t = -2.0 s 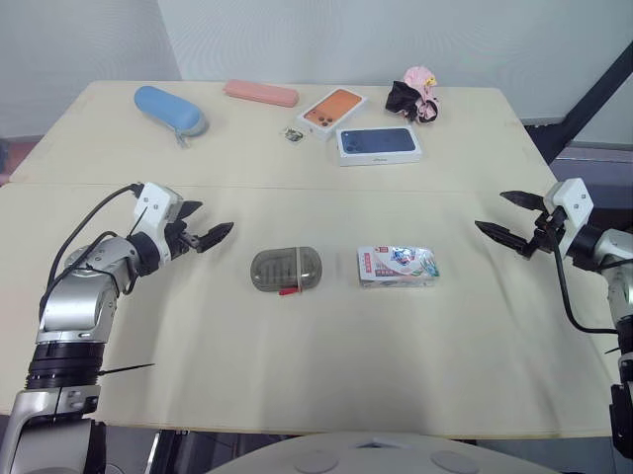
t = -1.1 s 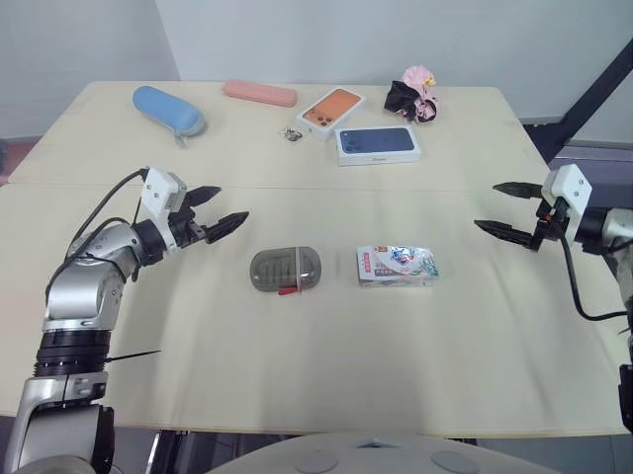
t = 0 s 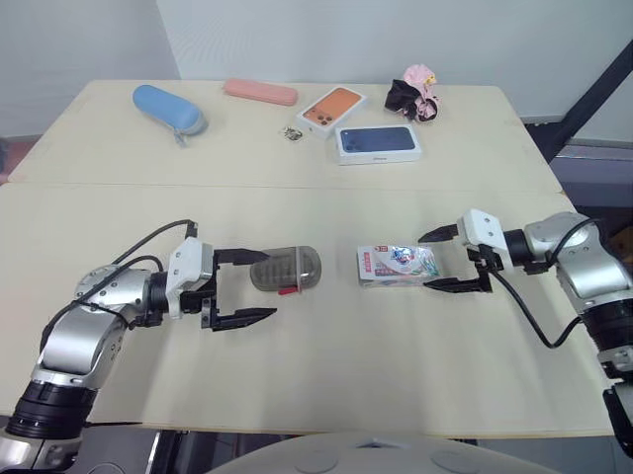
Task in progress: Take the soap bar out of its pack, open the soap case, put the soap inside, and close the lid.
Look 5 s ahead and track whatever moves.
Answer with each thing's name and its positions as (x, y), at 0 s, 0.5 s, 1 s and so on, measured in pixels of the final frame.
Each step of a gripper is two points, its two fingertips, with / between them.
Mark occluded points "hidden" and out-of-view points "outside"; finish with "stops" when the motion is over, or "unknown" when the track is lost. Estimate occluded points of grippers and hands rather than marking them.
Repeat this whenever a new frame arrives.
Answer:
printed soap pack: (398, 266) (398, 266) (398, 265) (409, 259) (423, 247) (445, 231) (467, 216) (475, 209) (483, 202) (490, 197) (492, 199)
left gripper: (270, 257)/(277, 310) (269, 259)/(278, 310) (270, 259)/(280, 310) (270, 258)/(280, 309) (272, 257)/(281, 308) (273, 257)/(282, 309) (275, 257)/(283, 309) (275, 253)/(284, 304) (276, 250)/(286, 299) stops
right gripper: (417, 241)/(422, 284) (413, 244)/(416, 287) (419, 247)/(415, 276) (435, 238)/(432, 268) (452, 224)/(448, 255) (477, 211)/(469, 242) (501, 199)/(490, 229) (504, 201)/(489, 224) (506, 203)/(489, 220) (507, 206)/(486, 216) (507, 209)/(474, 217)

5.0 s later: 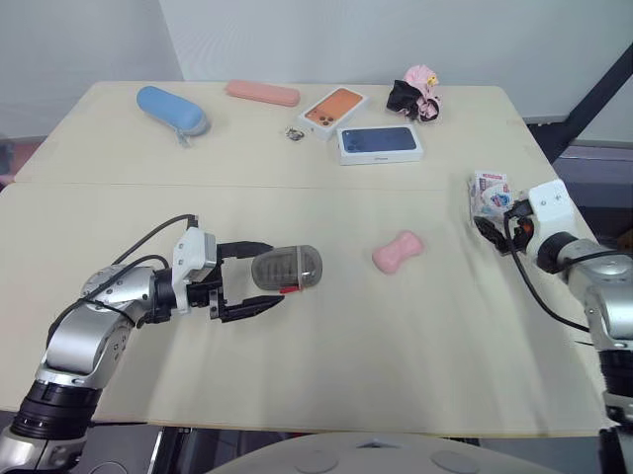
printed soap pack: (492, 199) (492, 200) (492, 201) (492, 201) (492, 201) (493, 202) (497, 202) (502, 203) stops
translucent gray soap case body with red tab: (278, 268) (279, 268) (279, 268) (281, 267) (288, 261) (295, 256) (305, 252) (315, 248) (321, 246) (320, 248) (316, 253)
translucent gray soap case lid: (311, 266) (311, 266) (312, 266) (314, 265) (321, 260) (329, 256) (340, 251) (352, 247) (364, 245) (392, 244) (461, 235)
ribbed gray soap tray: (287, 269) (288, 269) (288, 269) (290, 268) (297, 263) (305, 258) (315, 254) (326, 250) (332, 248) (330, 249) (325, 253)
left gripper: (274, 248)/(285, 296) (276, 248)/(283, 295) (278, 248)/(282, 293) (281, 247)/(282, 291) (289, 241)/(290, 285) (298, 235)/(298, 279) (307, 230)/(309, 276) (317, 225)/(320, 273) (322, 223)/(326, 272) (319, 226)/(324, 274) (314, 231)/(320, 278)
right gripper: (507, 209)/(474, 217) (486, 228)/(464, 250) (464, 247)/(455, 283) (444, 260)/(445, 307) (436, 251)/(436, 294) (424, 244)/(424, 282) (395, 246)/(397, 271) (366, 248)/(370, 260) (355, 250)/(360, 255) (383, 250)/(389, 254) (451, 239)/(456, 243)

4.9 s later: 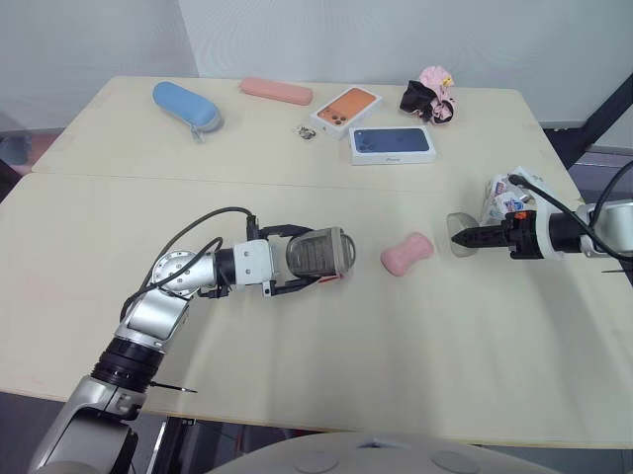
printed soap pack: (504, 203) (504, 203) (501, 203) (498, 202) (493, 200) (489, 199) hidden hidden (504, 201) (501, 201) (498, 201)
translucent gray soap case body with red tab: (316, 253) (315, 252) (312, 253) (308, 255) (300, 264) (299, 267) (298, 267) (290, 263) (282, 260) (272, 263) (262, 266)
translucent gray soap case lid: (462, 234) (459, 241) (450, 239) (441, 236) (435, 235) (433, 233) (435, 233) (441, 235) stops
ribbed gray soap tray: (325, 253) (324, 252) (321, 253) (318, 255) (310, 264) (308, 268) (307, 268) (301, 264) (299, 263) (310, 271) (320, 278)
left gripper: (315, 231)/(320, 278) (314, 230)/(319, 277) (310, 231)/(316, 278) (307, 233)/(312, 279) (299, 242)/(303, 288) (299, 244)/(301, 290) (297, 245)/(299, 290) (291, 242)/(291, 285) (284, 239)/(282, 281) (274, 241)/(270, 284) (265, 244)/(257, 287)
right gripper: (451, 238)/(456, 242) (449, 244)/(454, 247) (434, 245)/(440, 271) (418, 247)/(426, 294) (413, 251)/(421, 303) (405, 232)/(422, 276) (390, 226)/(408, 266) (419, 226)/(424, 267) (442, 230)/(436, 272) (443, 247)/(437, 291) (443, 265)/(438, 311)

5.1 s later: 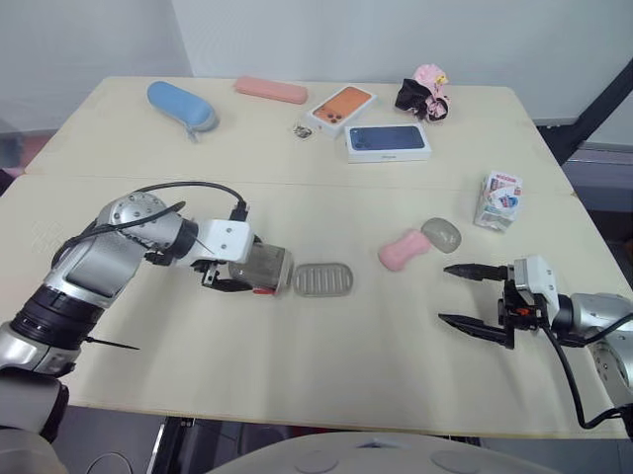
pink soap bar: (404, 250) (404, 250) (404, 250) (398, 248) (397, 248) (376, 254) (351, 261) (325, 269) (322, 272) (319, 275) (318, 276)
left gripper: (263, 244)/(254, 287) (271, 248)/(264, 290) (274, 232)/(268, 281) (258, 238)/(271, 287) (268, 260)/(279, 314) (266, 258)/(278, 310) (262, 249)/(275, 299) (257, 241)/(271, 287) (258, 242)/(271, 289) stops
right gripper: (443, 269)/(438, 315) (439, 263)/(433, 308) (443, 257)/(440, 303) (408, 218)/(424, 266) (384, 230)/(408, 267) (363, 239)/(381, 272) (344, 247)/(350, 278) (324, 255)/(320, 284) (320, 255)/(315, 289) (316, 256)/(311, 293) (347, 249)/(342, 295)

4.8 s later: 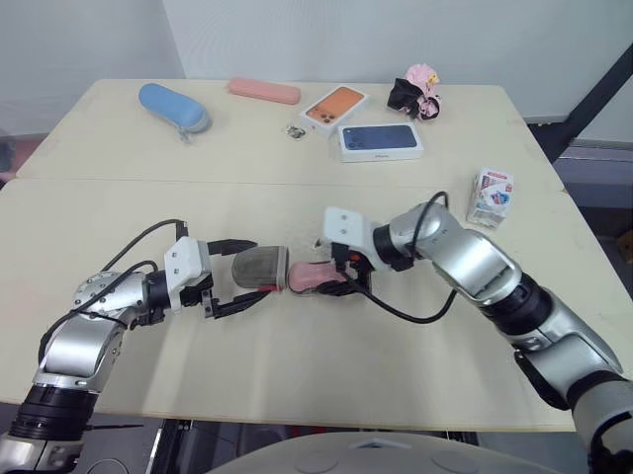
pink soap bar: (318, 276) (318, 276) (318, 276) (318, 276) (319, 276) (322, 276) (325, 276) (325, 274) (336, 270) (336, 265) (329, 258)
translucent gray soap case body with red tab: (260, 268) (260, 268) (260, 268) (260, 266) (261, 262) (262, 262) (264, 265) (265, 266) (271, 266) (279, 267) (290, 262)
ribbed gray soap tray: (318, 279) (318, 279) (318, 279) (318, 279) (319, 279) (322, 279) (325, 279) (325, 277) (336, 273) (336, 269) (329, 262)
left gripper: (258, 244)/(271, 291) (259, 242)/(259, 290) (259, 240)/(256, 286) (265, 243)/(259, 288) (267, 242)/(259, 284) (268, 242)/(260, 284) (270, 244)/(262, 287) (271, 245)/(264, 287) (276, 246)/(270, 289) (283, 247)/(277, 290) (294, 241)/(291, 286)
right gripper: (318, 244)/(312, 289) (390, 257)/(387, 303) (407, 264)/(404, 312) (409, 262)/(405, 310) (410, 262)/(406, 311) (352, 241)/(349, 290) (330, 249)/(328, 294) (328, 257)/(325, 292) (339, 254)/(338, 287) (341, 249)/(340, 283) (335, 242)/(333, 276)

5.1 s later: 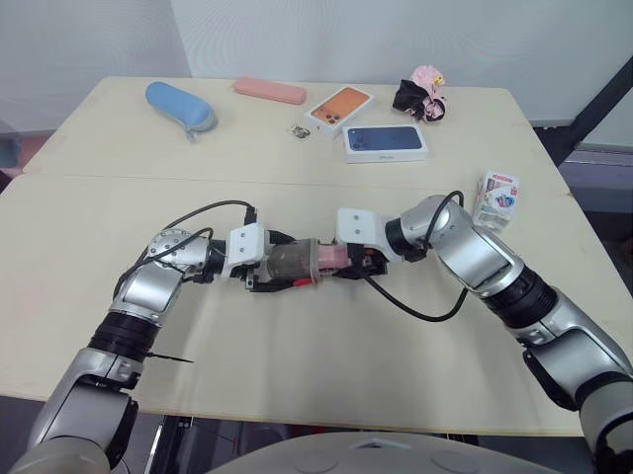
pink soap bar: (327, 257) (329, 256) (326, 257) (309, 261) (305, 262) (307, 261) (308, 261) (315, 264) (328, 266) (335, 264) (343, 261)
translucent gray soap case body with red tab: (293, 261) (302, 259) (302, 258) (300, 262) (300, 263) (302, 261) (303, 262) (310, 265) (322, 267) (330, 265) (337, 262)
ribbed gray soap tray: (327, 261) (329, 260) (326, 260) (310, 264) (306, 264) (308, 262) (309, 263) (317, 266) (331, 268) (338, 266) (345, 263)
left gripper: (296, 240)/(294, 284) (304, 238)/(302, 283) (305, 238)/(302, 283) (302, 241)/(299, 286) (302, 241)/(299, 286) (304, 240)/(301, 285) (305, 241)/(302, 286) (313, 242)/(309, 288) (327, 243)/(322, 289) (333, 240)/(328, 288) (339, 238)/(334, 287)
right gripper: (333, 241)/(331, 275) (338, 241)/(336, 274) (342, 239)/(341, 272) (358, 232)/(357, 262) (352, 248)/(350, 261) (343, 258)/(341, 262) (364, 263)/(361, 277) (369, 272)/(371, 284) (351, 282)/(361, 279) (344, 277)/(355, 276) (338, 273)/(348, 273)

